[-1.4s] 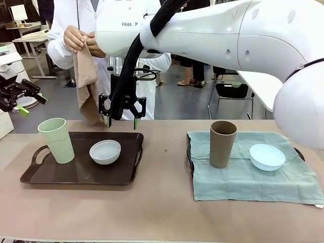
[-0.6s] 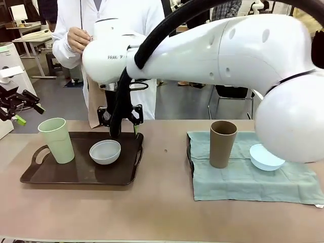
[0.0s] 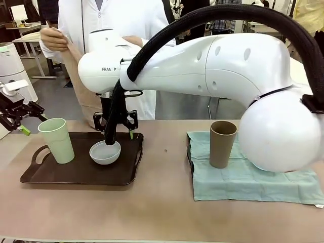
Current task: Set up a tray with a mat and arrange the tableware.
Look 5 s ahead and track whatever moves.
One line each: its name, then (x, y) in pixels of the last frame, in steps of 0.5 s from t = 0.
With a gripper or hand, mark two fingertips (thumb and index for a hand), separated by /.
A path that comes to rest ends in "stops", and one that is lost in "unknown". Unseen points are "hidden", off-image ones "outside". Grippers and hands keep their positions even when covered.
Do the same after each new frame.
light green cup: (58, 141) (58, 141) (58, 141) (58, 142) (58, 143) (60, 142) (62, 142) (63, 142) (62, 140) (57, 132) (39, 106)
small gray bowl: (105, 152) (105, 152) (105, 152) (105, 152) (105, 152) (105, 152) (105, 152) (104, 151) (102, 149) (96, 142) (82, 116)
beige cloth mat: (88, 88) (85, 84) (83, 81) (86, 83) (92, 89) (92, 86) (97, 81) (97, 76) (95, 75) (97, 79) (97, 99)
hand on the left: (65, 36)/(67, 42) (65, 29)/(68, 34) (66, 22)/(69, 26) (78, 27)/(78, 30) (92, 43)/(91, 47) (82, 48)/(83, 53) (63, 46)/(65, 52) (47, 39)/(50, 46) (43, 33)/(46, 40) (44, 38)/(47, 45) (38, 77)/(37, 84)
hand on the right: (122, 38)/(123, 45) (127, 48)/(127, 54) (133, 58)/(132, 63) (118, 56)/(116, 61) (91, 44)/(88, 49) (93, 43)/(94, 48) (114, 37)/(115, 43) (130, 34)/(129, 39) (134, 36)/(132, 42) (134, 45)/(132, 52) (130, 84)/(128, 90)
robot's left gripper: (30, 134)/(48, 123) (36, 141)/(53, 130) (42, 146)/(60, 136) (43, 146)/(61, 137) (44, 146)/(63, 137) (49, 145)/(68, 136) (61, 142)/(65, 140) (63, 142)/(65, 141) (53, 145)/(70, 136) (48, 134)/(66, 124) (26, 110)/(46, 97)
robot's right gripper: (130, 138)/(109, 139) (131, 146)/(110, 148) (134, 150)/(113, 153) (130, 150)/(110, 152) (129, 149)/(109, 152) (128, 146)/(108, 149) (126, 149)/(113, 151) (120, 150)/(118, 150) (119, 148)/(118, 148) (111, 141)/(110, 141) (101, 111)/(99, 111)

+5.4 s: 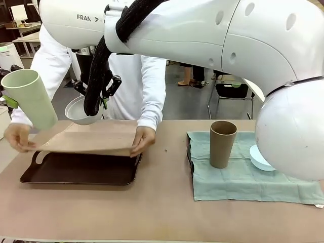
light green cup: (30, 99) (32, 100) (32, 100) (32, 100) (32, 100) (32, 100) (34, 104) (38, 111) (47, 128) (54, 133) (59, 135)
small gray bowl: (84, 110) (84, 110) (84, 110) (84, 110) (84, 110) (84, 110) (85, 113) (88, 119) (95, 137) (106, 145) (115, 148)
beige cloth mat: (90, 136) (84, 155) (84, 162) (84, 165) stops
hand on the left: (35, 146)/(26, 151) (10, 170)/(15, 175) (24, 145)/(30, 150) (41, 125)/(46, 130) (61, 109)/(63, 114) (69, 109)/(70, 115) (79, 113)/(78, 118) (85, 119)/(84, 125) (87, 121)/(86, 127) stops
hand on the right: (134, 146)/(131, 155) (131, 170)/(129, 179) (143, 139)/(140, 146) (134, 107)/(131, 113) (109, 74)/(107, 81) (129, 95)/(128, 101) (145, 112)/(146, 117) (150, 119)/(152, 125) (152, 121)/(154, 127) (151, 122)/(153, 128) (149, 123)/(152, 129)
robot's left gripper: (18, 105)/(40, 91) (21, 107)/(42, 93) (21, 106)/(42, 92) (21, 106)/(42, 92) (21, 106)/(42, 92) (21, 106)/(42, 92) (21, 106)/(42, 92) (25, 115)/(46, 100) (37, 136)/(56, 121) (46, 142)/(62, 128) (50, 141)/(66, 128)
robot's right gripper: (105, 107)/(104, 108) (105, 107)/(103, 108) (105, 107)/(103, 108) (105, 107)/(103, 108) (105, 107)/(103, 108) (105, 107)/(103, 108) (105, 107)/(103, 108) (107, 114)/(106, 115) (111, 136)/(110, 136) (123, 144)/(121, 144) (132, 147)/(131, 147)

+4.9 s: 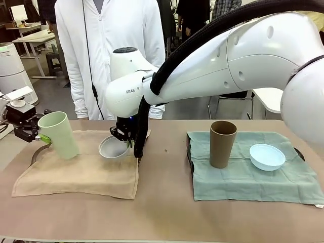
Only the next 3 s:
light green cup: (59, 135) (60, 136) (63, 140) (65, 142) stops
robot's left gripper: (50, 141)/(66, 128) (51, 141)/(67, 129) (53, 145)/(68, 133) (55, 148)/(71, 135) (49, 150)/(65, 139) (28, 143)/(46, 132) (20, 119)/(33, 107)
robot's right gripper: (130, 146)/(129, 146) (134, 147)/(133, 147) (134, 148)/(133, 148) (142, 145)/(124, 149) (141, 143)/(123, 146) (146, 134)/(124, 139) (144, 126)/(118, 131)

